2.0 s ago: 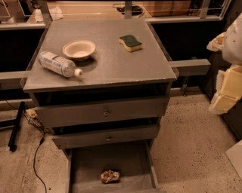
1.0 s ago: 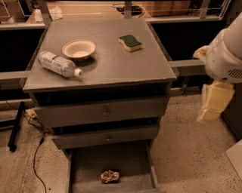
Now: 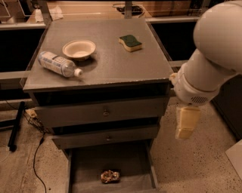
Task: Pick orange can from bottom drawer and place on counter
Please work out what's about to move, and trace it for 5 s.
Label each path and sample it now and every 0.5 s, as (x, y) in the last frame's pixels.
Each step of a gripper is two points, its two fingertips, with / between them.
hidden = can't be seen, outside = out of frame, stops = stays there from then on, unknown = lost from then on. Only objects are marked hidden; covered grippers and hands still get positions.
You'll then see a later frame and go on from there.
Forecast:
robot gripper with yellow fingers: (181, 138)/(170, 78) (161, 148)/(153, 95) (148, 154)/(142, 104) (140, 157)/(134, 109) (132, 160)/(126, 113) (130, 163)/(125, 118) (127, 172)/(122, 130) (125, 176)/(120, 138) (125, 177)/(121, 141) (129, 178)/(125, 144) (131, 178)/(126, 146)

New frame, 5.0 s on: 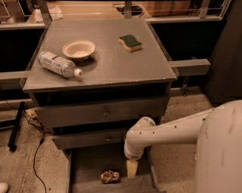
robot gripper with yellow fingers: (131, 178)/(126, 146) (126, 179)/(121, 146) (121, 185)/(115, 150) (121, 187)/(116, 152) (123, 189)/(117, 155) (121, 190)/(115, 156) (117, 191)/(110, 159) (115, 191)/(107, 159) stops

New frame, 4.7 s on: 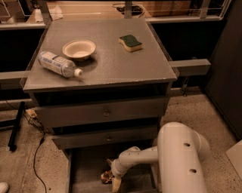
crushed orange can: (110, 176) (110, 176) (110, 176) (110, 177) (110, 177) (110, 177) (111, 177) (111, 177) (111, 175) (111, 173) (110, 169)
robot gripper with yellow fingers: (115, 191)/(107, 160) (114, 191)/(107, 160) (114, 190)/(107, 160) (112, 188)/(107, 163) (110, 185)/(107, 167) (109, 183)/(107, 169) (109, 183)/(107, 170) (109, 184)/(107, 170) (109, 181)/(107, 167) (107, 179)/(106, 165) (107, 176)/(106, 161)

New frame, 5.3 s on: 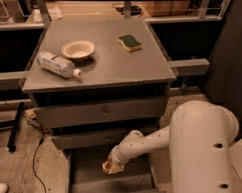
crushed orange can: (113, 166) (121, 161) (126, 157) (126, 156) (128, 153) (129, 150) (131, 144) (132, 138) (133, 132) (135, 124) (139, 114)
robot gripper with yellow fingers: (109, 173)/(109, 158) (117, 168)/(117, 152) (123, 164)/(123, 147) (123, 163)/(123, 146) (124, 160)/(124, 143) (126, 157)/(126, 139) (127, 152)/(127, 133) (128, 147)/(128, 128) (129, 141)/(129, 122) (131, 134)/(131, 113) (135, 124)/(135, 103)

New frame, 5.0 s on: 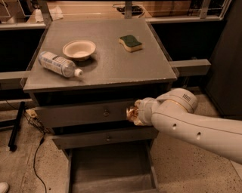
crushed orange can: (139, 114) (141, 111) (143, 103) (146, 93) (148, 89) (152, 84) (159, 74) (158, 71) (156, 62) (151, 61) (146, 59)
robot gripper with yellow fingers: (135, 124)/(135, 103) (138, 121)/(138, 100) (140, 114)/(141, 91) (142, 105)/(143, 81) (144, 101)/(144, 77) (148, 96)/(149, 72) (156, 87)/(157, 61) (155, 84)/(156, 58) (152, 76)/(154, 49) (148, 74)/(150, 48) (143, 71)/(145, 46)

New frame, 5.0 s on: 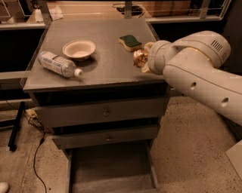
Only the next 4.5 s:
crushed orange can: (146, 59) (141, 61) (139, 60) (137, 59) (136, 62) (134, 64) stops
robot gripper with yellow fingers: (143, 71)/(145, 46) (138, 73)/(139, 48) (137, 71)/(137, 47) (136, 70)/(134, 46) (135, 72)/(133, 49) (133, 73)/(131, 51) (133, 73)/(131, 51) (133, 73)/(131, 51) (136, 79)/(131, 42) (139, 85)/(131, 34)

